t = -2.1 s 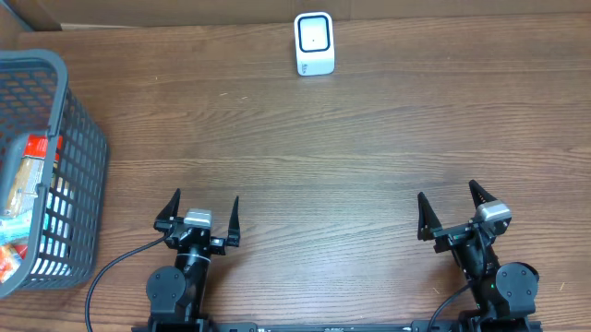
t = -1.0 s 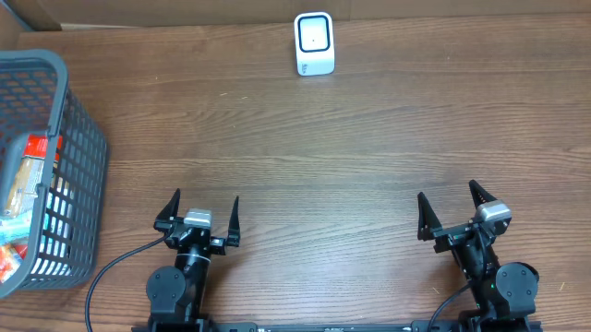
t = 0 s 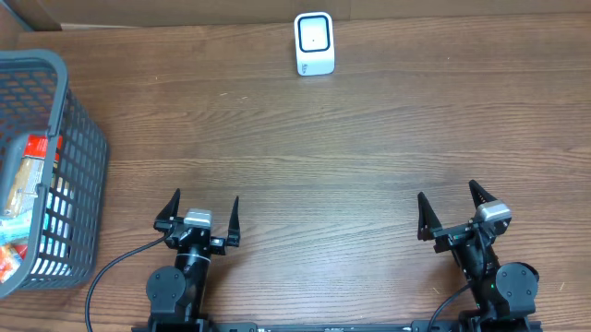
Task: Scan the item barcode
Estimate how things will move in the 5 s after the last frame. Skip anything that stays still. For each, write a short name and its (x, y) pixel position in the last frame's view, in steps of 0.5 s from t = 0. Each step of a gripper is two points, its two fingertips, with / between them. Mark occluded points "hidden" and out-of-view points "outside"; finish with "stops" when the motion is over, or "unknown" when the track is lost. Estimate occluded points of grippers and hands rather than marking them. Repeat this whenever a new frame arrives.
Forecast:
left gripper: (178, 189)/(237, 196) (178, 189)/(237, 196) (178, 189)/(237, 196) (178, 189)/(237, 196) (172, 184)/(233, 191) (156, 168)/(228, 173) (127, 124)/(228, 124) (99, 72)/(187, 69) outside outside outside

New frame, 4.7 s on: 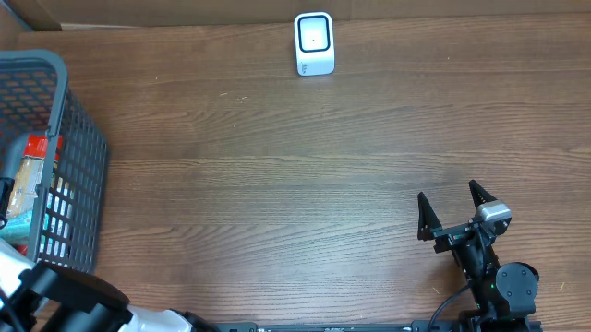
teal snack packet: (22, 225) (22, 225) (23, 224) hidden (2, 89) (111, 83) (230, 88) (257, 120) (283, 152) (304, 166) (319, 172)
white tube with gold cap: (55, 226) (57, 225) (62, 225) (67, 224) stops
left gripper: outside outside (10, 219)/(39, 215) (11, 205)/(28, 200) (3, 140)/(17, 136) (103, 99)/(119, 97) (216, 104)/(237, 104) (245, 129)/(265, 130) (273, 154)/(293, 156) (295, 166)/(315, 168) (302, 169)/(333, 171)

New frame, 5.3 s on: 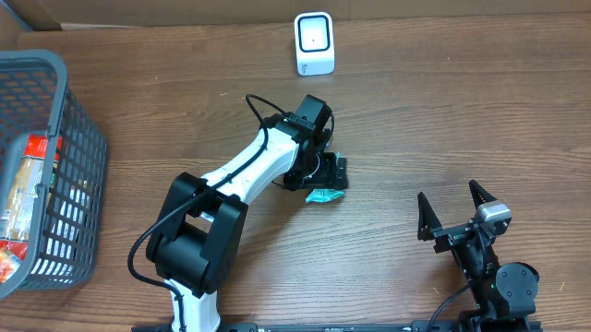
spaghetti pack with red ends: (28, 196) (28, 196) (28, 196) (28, 196) (28, 196) (28, 196) (28, 196) (27, 195) (26, 192) (21, 184) (3, 157)
left gripper: (295, 172)/(344, 173) (200, 89)/(279, 90) (65, 84)/(126, 73) outside outside (0, 181)/(24, 165) (1, 190)/(40, 177) (4, 190)/(45, 185) (6, 186)/(44, 182) (6, 177)/(37, 173) (0, 149)/(9, 143)

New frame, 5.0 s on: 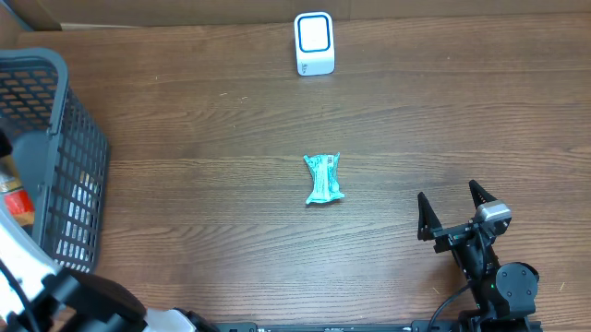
teal snack packet: (324, 178) (324, 178) (324, 178) (326, 178) (336, 178) stops
spaghetti pack with red ends: (3, 157) (22, 158) (142, 104) (270, 162) (291, 175) (295, 177) stops
left gripper: (0, 149)/(9, 143) outside (113, 112)/(152, 104) (254, 137)/(285, 140) (265, 146)/(311, 146) (242, 102)/(309, 102) (96, 104)/(174, 87) (7, 123)/(52, 100) (0, 155)/(31, 138) (8, 186)/(49, 169) (18, 193)/(57, 178)

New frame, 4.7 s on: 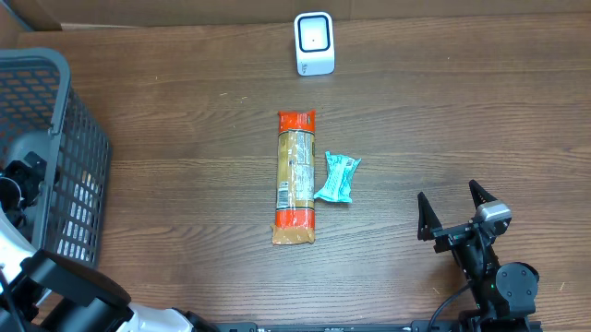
white tube with gold cap: (78, 221) (78, 219) (73, 213) (52, 196) (30, 179) (20, 112) (84, 78) (151, 105) (203, 139) (235, 171) (249, 196)
left gripper: (14, 194)/(57, 175) (22, 193)/(56, 179) (26, 189)/(53, 180) (18, 175)/(42, 167) (9, 161)/(30, 154) (3, 95)/(22, 88) (62, 71)/(88, 66) (133, 94)/(159, 92) (194, 117)/(214, 116) (219, 143)/(251, 143) (219, 162)/(272, 160)

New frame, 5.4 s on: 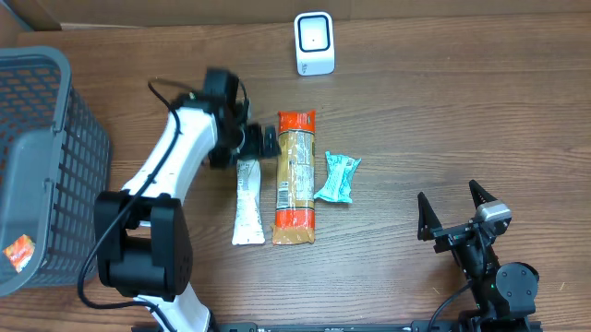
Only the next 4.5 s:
left gripper: (214, 148)/(276, 142) (129, 63)/(223, 61) outside outside outside (0, 221)/(26, 201) (1, 242)/(34, 225) (5, 252)/(33, 237) (8, 248)/(31, 235) (9, 238)/(28, 227)

